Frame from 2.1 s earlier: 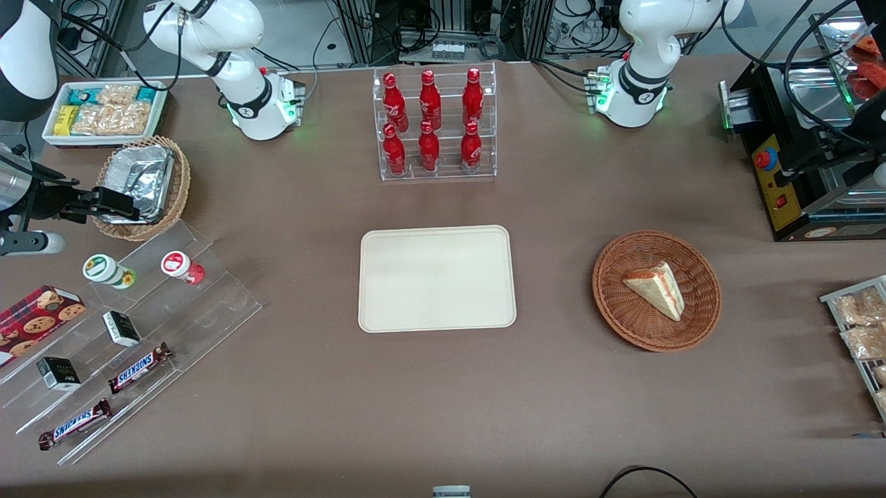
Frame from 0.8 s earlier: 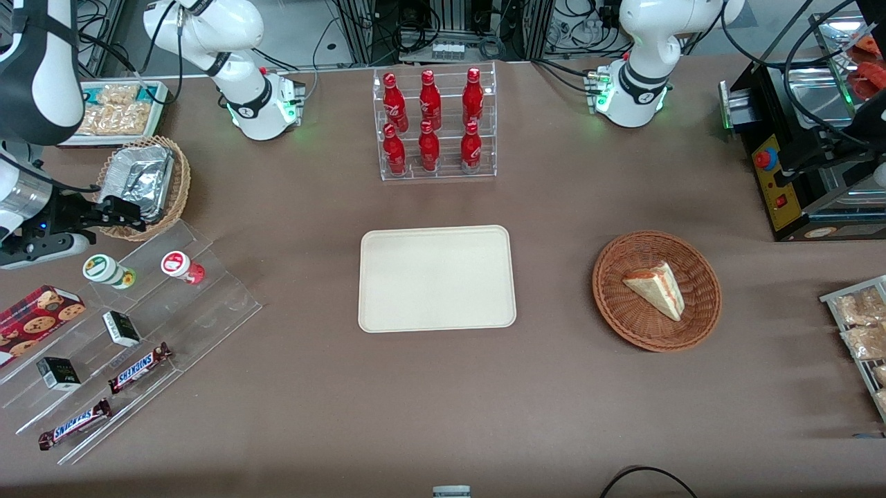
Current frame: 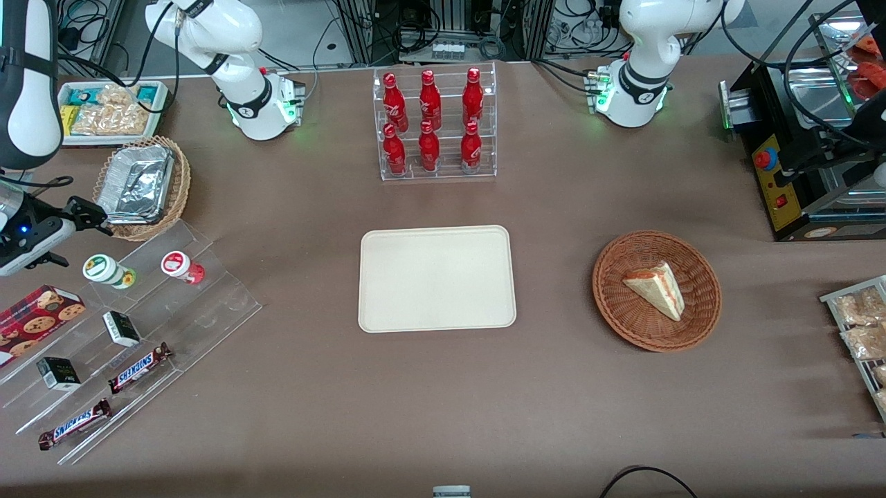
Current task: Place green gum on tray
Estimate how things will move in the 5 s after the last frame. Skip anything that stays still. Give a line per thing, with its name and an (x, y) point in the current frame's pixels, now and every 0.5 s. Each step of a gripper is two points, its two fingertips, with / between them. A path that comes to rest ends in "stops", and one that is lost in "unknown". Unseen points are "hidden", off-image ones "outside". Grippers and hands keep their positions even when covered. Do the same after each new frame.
green gum bottle with white lid: (108, 271) (108, 271) (108, 271) (108, 271) (108, 271) (110, 270) (139, 265) (215, 260) (292, 267) (354, 278) hidden
gripper: (68, 261)/(109, 234) (71, 279)/(109, 248) (70, 286)/(106, 254) (77, 286)/(111, 254) (89, 283)/(114, 259) (93, 280)/(113, 261) (115, 272)/(137, 253) (190, 263)/(214, 249) (273, 264)/(300, 257) (347, 278)/(372, 276) (395, 280)/(419, 281)

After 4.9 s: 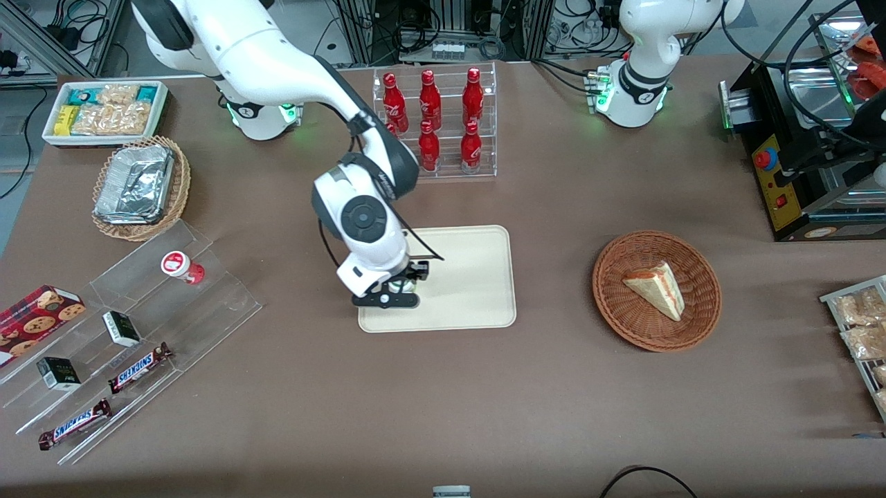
gripper: (388, 280)/(412, 280) (410, 279)/(433, 280) (417, 277)/(440, 278) (413, 279)/(446, 280) (412, 280)/(448, 282) (406, 277)/(445, 277) (367, 274)/(408, 271) (321, 272)/(366, 274) (284, 268)/(330, 273) (230, 268)/(276, 274) (190, 254)/(236, 261)

